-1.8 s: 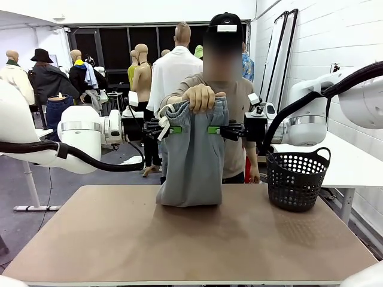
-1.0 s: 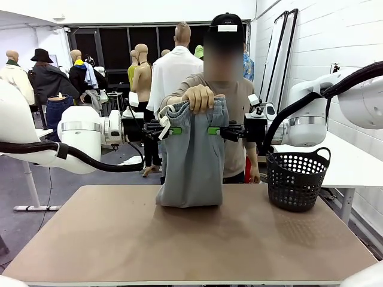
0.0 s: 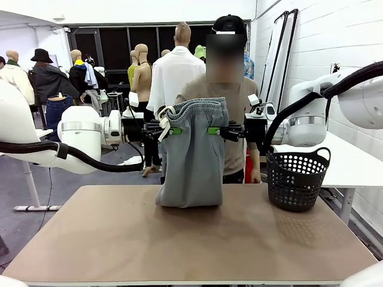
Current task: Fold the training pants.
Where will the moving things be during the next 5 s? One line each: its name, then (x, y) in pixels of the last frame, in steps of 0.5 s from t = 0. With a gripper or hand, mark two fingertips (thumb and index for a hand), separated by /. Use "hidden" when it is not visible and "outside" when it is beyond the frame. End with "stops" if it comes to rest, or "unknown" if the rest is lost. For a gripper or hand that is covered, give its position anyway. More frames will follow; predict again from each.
hand on the right: (252, 182)/(255, 188) (223, 181)/(225, 188) outside outside outside outside (217, 167)/(216, 173) (219, 161)/(217, 167) (220, 156)/(217, 163) outside outside

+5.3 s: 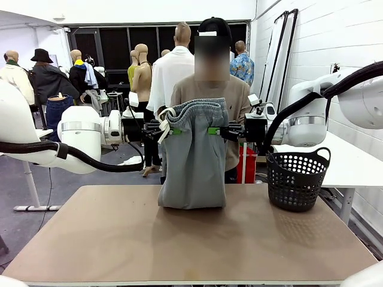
hand on the right: outside outside outside outside (227, 120)/(223, 118) outside outside (224, 119)/(219, 117) (222, 115)/(217, 112) (220, 108)/(215, 105) (217, 103)/(212, 100)

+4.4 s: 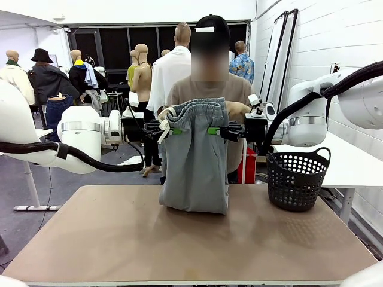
gray training pants: (195, 156) (196, 158) (196, 161) stops
hand on the left: (177, 114)/(174, 109) (172, 110)/(171, 107) (168, 106)/(168, 105) (184, 107)/(186, 106) (199, 107)/(205, 107) (202, 108)/(202, 113) stops
hand on the right: (220, 109)/(215, 106) (218, 104)/(212, 101) (215, 99)/(209, 96) (212, 98)/(210, 101) (209, 97)/(211, 107) (212, 103)/(208, 105) (214, 102)/(212, 104) (226, 104)/(233, 96) (244, 166)/(249, 174) (245, 170)/(249, 176) (246, 173)/(250, 177)

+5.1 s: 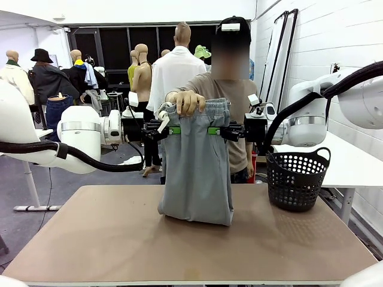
hand on the left: (200, 106)/(200, 112) (201, 106)/(202, 112) (201, 107)/(204, 113) (202, 107)/(205, 113) (203, 107)/(206, 113) (204, 108)/(207, 114) (205, 107)/(208, 113) (205, 107)/(208, 112) (205, 107)/(208, 113) (205, 108)/(208, 114) (203, 111)/(206, 117)
robot's left gripper: (180, 130)/(180, 129) (180, 130)/(180, 129) (180, 132)/(180, 128) (177, 134)/(175, 125) (169, 135)/(166, 124) (161, 135)/(158, 124) (158, 134)/(154, 123) (157, 134)/(153, 123) (159, 136)/(155, 126) (162, 135)/(158, 125) (163, 137)/(159, 126)
robot's right gripper: (209, 130)/(208, 130) (209, 130)/(208, 130) (209, 128)/(209, 132) (213, 126)/(213, 134) (221, 125)/(221, 133) (230, 125)/(229, 133) (237, 125)/(236, 132) (239, 125)/(237, 132) (238, 124)/(237, 131) (235, 128)/(234, 134) (231, 131)/(232, 136)

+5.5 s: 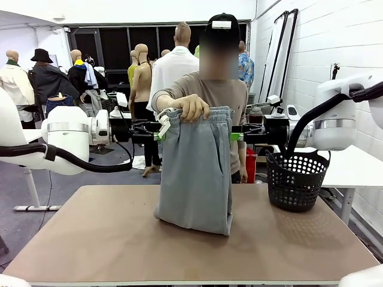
robot's left gripper: (165, 136)/(162, 126) (167, 136)/(163, 125) (168, 136)/(164, 126) (168, 137)/(165, 126) (164, 138)/(161, 127) (166, 142)/(164, 131) (170, 142)/(168, 131) (179, 140)/(178, 130) (184, 140)/(183, 130) (187, 138)/(187, 130) (190, 135)/(190, 131)
robot's right gripper: (230, 130)/(230, 136) (226, 134)/(226, 140) (225, 134)/(223, 140) (230, 131)/(224, 138) (228, 131)/(222, 138) (221, 130)/(217, 137) (218, 131)/(214, 137) (215, 131)/(213, 138) (207, 135)/(206, 141) (206, 133)/(205, 140) (207, 132)/(207, 136)

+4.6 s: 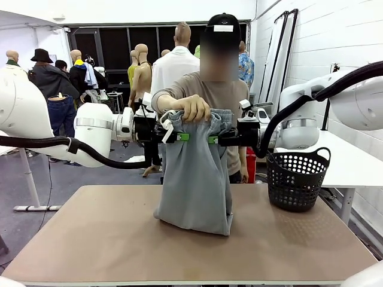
hand on the left: (204, 114)/(206, 120) (203, 113)/(205, 119) (203, 112)/(204, 118) (204, 109)/(206, 112) (208, 106)/(209, 104) outside outside outside outside outside outside
hand on the right: (242, 178)/(245, 184) (242, 178)/(246, 184) (243, 178)/(246, 184) (243, 178)/(247, 184) (243, 178)/(247, 184) (243, 178)/(246, 184) (242, 179)/(245, 185) (243, 179)/(246, 185) (244, 180)/(247, 186) (264, 164)/(266, 171) (287, 145)/(290, 151)

